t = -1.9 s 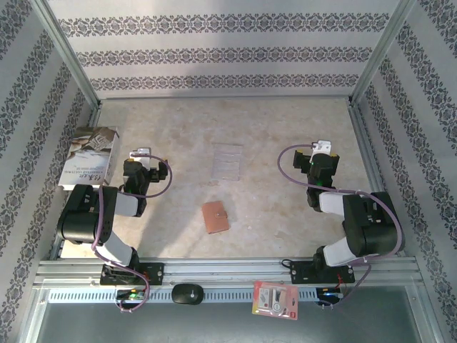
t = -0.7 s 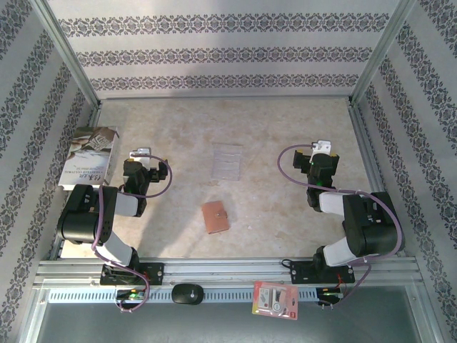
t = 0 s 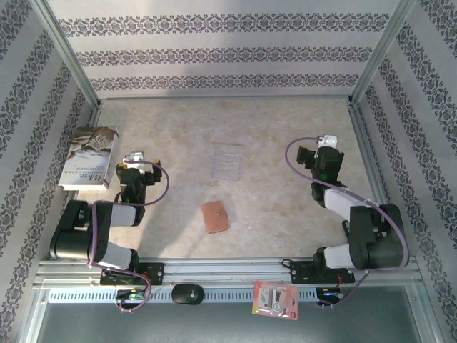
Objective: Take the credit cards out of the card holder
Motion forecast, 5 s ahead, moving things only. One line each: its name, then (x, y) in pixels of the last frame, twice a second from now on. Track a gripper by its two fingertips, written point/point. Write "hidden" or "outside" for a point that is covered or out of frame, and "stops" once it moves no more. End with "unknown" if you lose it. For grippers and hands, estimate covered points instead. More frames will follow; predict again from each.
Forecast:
robot's left gripper: (128, 163)/(153, 161) (109, 158)/(125, 141) (145, 154)/(156, 143) (183, 201)/(197, 195) (188, 211)/(201, 208) (183, 210)/(198, 207) (183, 211)/(199, 208) (184, 211)/(200, 208) (193, 214)/(205, 212) (186, 210)/(198, 208) (186, 212)/(198, 210)
robot's right gripper: (306, 148)/(331, 152) (309, 143)/(327, 158) (254, 183)/(271, 186) (226, 210)/(240, 205) (242, 204)/(250, 202) (238, 182)/(244, 182) (239, 173)/(246, 173) (238, 177)/(251, 176) (220, 210)/(231, 206) (214, 218)/(228, 211) (216, 221)/(229, 214)

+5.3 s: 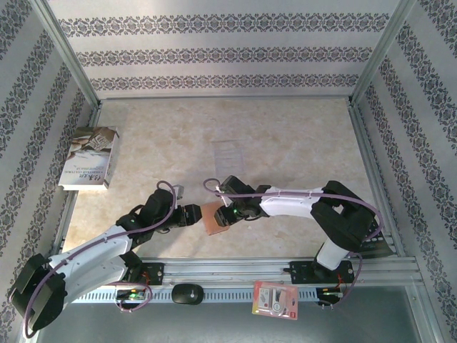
brown leather card holder: (214, 218) (219, 199) (220, 185) (218, 180) (214, 177) (207, 174) (207, 175) (210, 179) (218, 190) (225, 202) (225, 207)
robot's left gripper: (189, 214)/(201, 212) (194, 208)/(206, 207) (200, 184)/(210, 186) (209, 176)/(212, 177) (207, 170)/(207, 170) (202, 172)/(202, 172) (202, 172)/(202, 172) (202, 172)/(202, 172) (203, 176)/(204, 176) (210, 202)/(216, 201) (205, 204)/(216, 202)
robot's right gripper: (219, 220)/(225, 217) (225, 209)/(225, 209) (232, 184)/(232, 184) (227, 182)/(227, 182) (227, 173)/(239, 170) (211, 172)/(224, 167) (208, 175)/(220, 171) (216, 173)/(216, 173) (231, 175)/(231, 175) (241, 200)/(241, 200) (240, 203)/(240, 203)

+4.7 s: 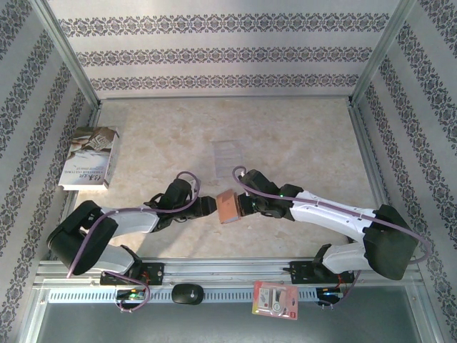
robot's left gripper: (207, 208)/(216, 206) (205, 203)/(217, 201) (206, 206)/(217, 205) (206, 207)/(217, 205) (206, 202)/(217, 201) (202, 207)/(211, 208) (194, 200)/(208, 200) (168, 199)/(189, 197) (165, 205)/(186, 203) (167, 206)/(188, 205) (178, 207)/(196, 206)
robot's right gripper: (242, 202)/(242, 202) (234, 202)/(234, 202) (229, 199)/(229, 199) (230, 199)/(230, 199) (252, 208)/(252, 208) (254, 208)/(254, 208) (247, 198)/(261, 196) (214, 212)/(231, 203) (212, 217)/(230, 207) (214, 216)/(227, 208) (215, 215)/(230, 207)

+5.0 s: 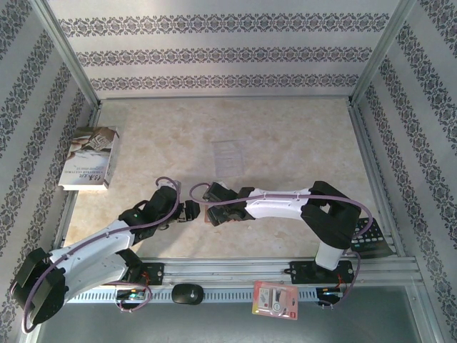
white patterned credit card: hidden hidden hidden (212, 214) (215, 213) (218, 213) (218, 214) (219, 215) stops
robot's left gripper: (178, 207)/(196, 206) (177, 204)/(195, 203) (178, 206)/(196, 205) (184, 213)/(200, 213) (186, 212)/(203, 213) (186, 213)/(204, 213) (187, 211)/(206, 213) (188, 211)/(209, 213) (202, 205)/(217, 208) (207, 206)/(220, 209) (207, 209)/(218, 211)
robot's right gripper: (215, 215)/(230, 207) (209, 216)/(227, 206) (213, 213)/(222, 208) (216, 211)/(222, 208) (215, 213)/(224, 209) (223, 211)/(234, 207) (223, 210)/(229, 208) (221, 211)/(228, 208) (223, 208)/(230, 206) (227, 208)/(234, 206) (227, 208)/(236, 205)

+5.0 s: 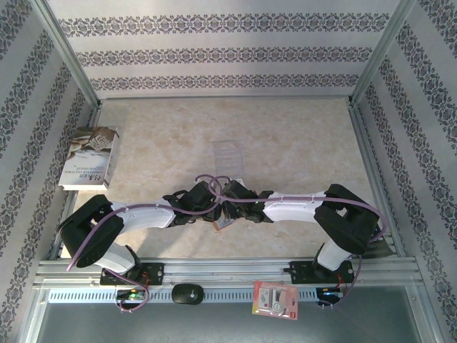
robot's left gripper: (207, 209)/(218, 211) (207, 208)/(218, 211) (207, 208)/(221, 211) (201, 213)/(209, 214) (195, 221)/(206, 223) (196, 212)/(212, 214) (207, 204)/(221, 206) (212, 209)/(222, 211) (214, 209)/(221, 211) (216, 209)/(224, 211) (220, 211)/(225, 212)
robot's right gripper: (227, 208)/(236, 205) (241, 203)/(255, 201) (238, 190)/(246, 189) (238, 207)/(241, 207) (244, 214)/(249, 213) (244, 198)/(256, 197) (231, 207)/(236, 207) (231, 209)/(235, 209) (232, 209)/(235, 210) (236, 212)/(239, 213) (236, 212)/(240, 213)

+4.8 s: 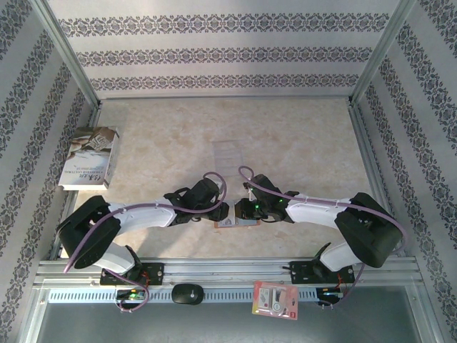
white patterned credit card: (227, 214) (228, 213) (229, 213) (230, 213) (231, 213) (233, 213) (237, 212) (240, 212) (243, 212) stops
robot's right gripper: (236, 212)/(240, 213) (235, 213)/(238, 213) (234, 212)/(237, 212) (236, 211)/(239, 212) (237, 210)/(240, 212) (239, 211)/(240, 212) (243, 211)/(243, 211) (251, 210)/(251, 210) (254, 207)/(254, 207) (243, 209)/(247, 209) (244, 210)/(245, 210)

